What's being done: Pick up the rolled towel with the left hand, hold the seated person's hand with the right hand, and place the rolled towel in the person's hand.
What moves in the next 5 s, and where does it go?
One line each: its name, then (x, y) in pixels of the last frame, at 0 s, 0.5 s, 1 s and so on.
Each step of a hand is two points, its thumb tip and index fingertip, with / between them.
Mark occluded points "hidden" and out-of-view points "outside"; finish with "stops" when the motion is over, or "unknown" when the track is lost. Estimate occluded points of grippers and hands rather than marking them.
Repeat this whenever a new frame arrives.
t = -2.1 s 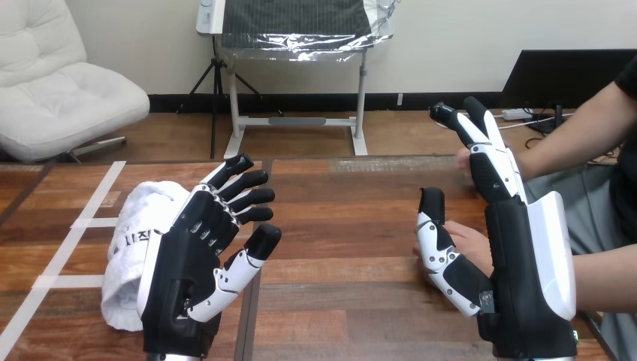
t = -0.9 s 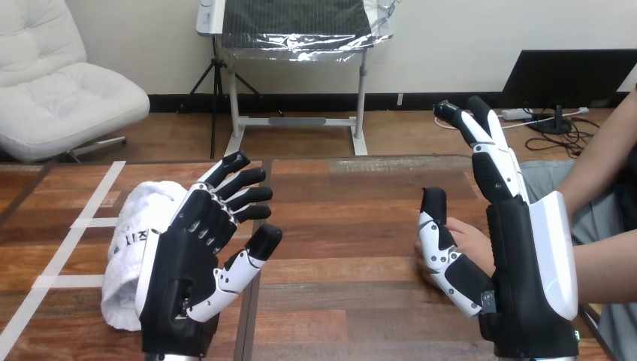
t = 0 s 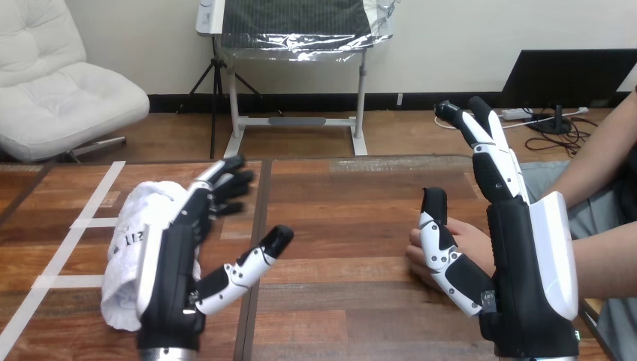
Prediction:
left robot hand: (287, 231)/(240, 161) (257, 211)/(184, 137) (241, 204)/(155, 127) (241, 206)/(150, 131) (228, 213)/(122, 146) (220, 221)/(107, 159) (216, 228)/(100, 164) (209, 225)/(95, 165) (208, 230)/(100, 174) (210, 246)/(109, 195) (209, 256)/(111, 211)
right robot hand: (433, 189)/(437, 108) (432, 189)/(437, 107) (428, 190)/(442, 103) (424, 190)/(458, 92) (422, 187)/(460, 87) (420, 185)/(458, 85) (418, 185)/(455, 84) (417, 185)/(452, 85) (414, 188)/(448, 89) (415, 191)/(446, 93) (419, 192)/(450, 94)

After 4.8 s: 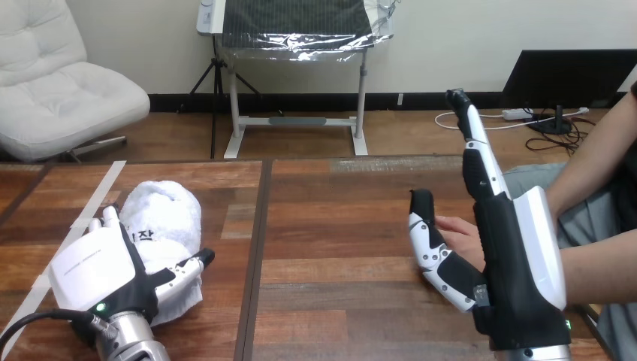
rolled white towel: (152, 253) (152, 253) (154, 253) (156, 255) (158, 257) (160, 256) (162, 254) (165, 252) (169, 251) (174, 251) (179, 251)
left robot hand: (210, 254)/(111, 208) (208, 259)/(111, 214) (207, 269)/(114, 224) (200, 273)/(122, 227) (192, 276)/(129, 230) (189, 278)/(139, 232) (189, 278)/(149, 232) (189, 279)/(159, 233) (195, 273)/(168, 229) (205, 264)/(176, 221) (214, 254)/(184, 213)

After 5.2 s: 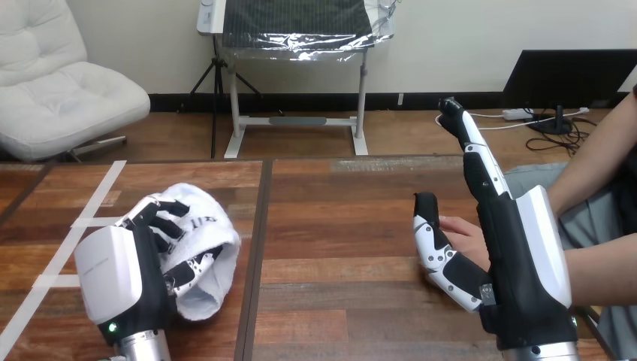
rolled white towel: (181, 251) (182, 251) (183, 251) (186, 250) (193, 249) (191, 240) (189, 241) (187, 240) (186, 243) (183, 252) (181, 255)
left robot hand: (218, 250)/(187, 209) (219, 245)/(188, 204) (221, 240)/(189, 199) (226, 243)/(195, 199) (237, 256)/(206, 206) (256, 260)/(210, 201) (260, 278)/(224, 213) (256, 308)/(232, 235) (260, 326)/(244, 247) (262, 341)/(257, 256) (265, 344)/(270, 255)
right robot hand: (423, 193)/(443, 102) (423, 193)/(443, 101) (423, 193)/(444, 100) (423, 192)/(444, 100) (424, 192)/(445, 100) (424, 196)/(445, 107) (421, 201)/(438, 113) (418, 203)/(434, 117) stops

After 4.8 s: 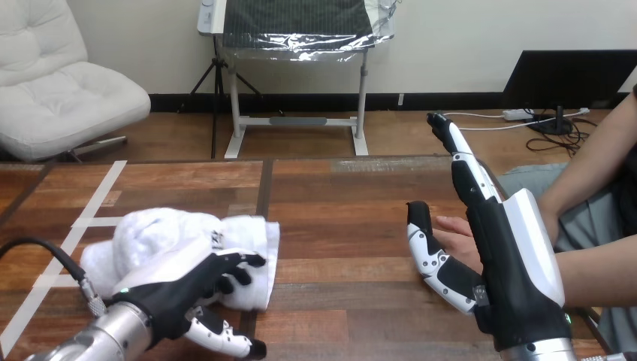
rolled white towel: (182, 257) (180, 252) (181, 248) (181, 248) (181, 248) (181, 248) (181, 248) (181, 248) (181, 248) (181, 247) (173, 239)
left robot hand: (264, 350)/(265, 261) (268, 335)/(277, 244) (253, 299)/(257, 189) (235, 279)/(225, 163) (223, 274)/(209, 158) (218, 286)/(206, 170) (213, 300)/(212, 186) (209, 304)/(219, 192) (211, 296)/(226, 185) (212, 278)/(232, 170) (208, 276)/(228, 176)
right robot hand: (416, 202)/(430, 116) (415, 201)/(430, 114) (415, 201)/(430, 113) (415, 201)/(430, 113) (415, 200)/(431, 111) (414, 197)/(429, 108) (413, 194)/(429, 105) (413, 193)/(429, 103) (413, 193)/(429, 103) (414, 193)/(428, 105) (414, 194)/(424, 110)

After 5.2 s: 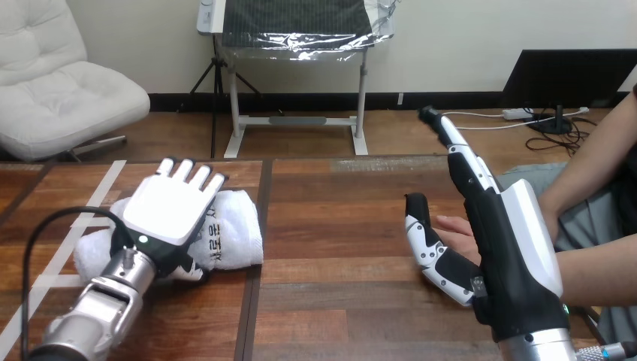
rolled white towel: (170, 236) (166, 234) (161, 235) (156, 235) (160, 239) (171, 246) (186, 242) (203, 235) (219, 229) (235, 226) (252, 232)
left robot hand: (206, 275)/(226, 179) (198, 269)/(212, 195) (195, 268)/(205, 196) (193, 267)/(198, 196) (197, 266)/(199, 198) (216, 259)/(197, 194) (231, 246)/(199, 187) (244, 232)/(202, 180) (257, 218)/(204, 174) (263, 208)/(205, 180) (272, 210)/(214, 193)
right robot hand: (414, 194)/(422, 112) (410, 198)/(409, 122) (412, 198)/(404, 128) (415, 198)/(399, 134) (415, 197)/(393, 146) (415, 197)/(390, 151) (416, 197)/(390, 153) (416, 197)/(391, 153) (417, 198)/(392, 152) (419, 200)/(399, 147) (418, 209)/(405, 149)

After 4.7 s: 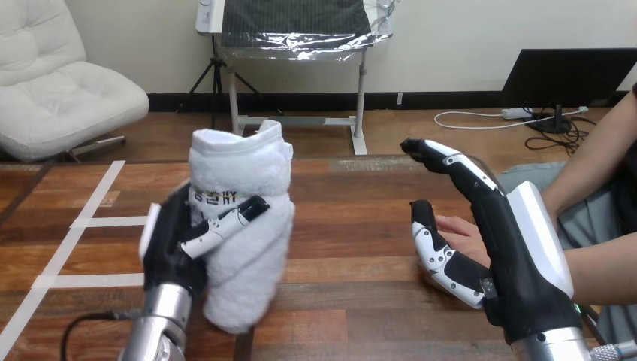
rolled white towel: (242, 224) (259, 237) (275, 249) (289, 242) (288, 232) (287, 228) (289, 228) (287, 228) (283, 228) (281, 231) (279, 234)
left robot hand: (266, 203)/(206, 182) (276, 215)/(219, 200) (287, 226)/(232, 218) (306, 228)/(242, 212) (309, 224)/(238, 199) (310, 221)/(236, 192) (312, 221)/(237, 192) (310, 221)/(235, 193) (306, 221)/(232, 195) (304, 222)/(230, 197) (302, 225)/(227, 200)
right robot hand: (419, 201)/(401, 146) (417, 213)/(408, 151) (415, 225)/(416, 156) (435, 247)/(447, 163) (466, 267)/(475, 172) (504, 284)/(506, 187) (544, 299)/(538, 208) (567, 307)/(551, 222) (570, 310)/(548, 230) (572, 318)/(548, 242) (574, 324)/(544, 249)

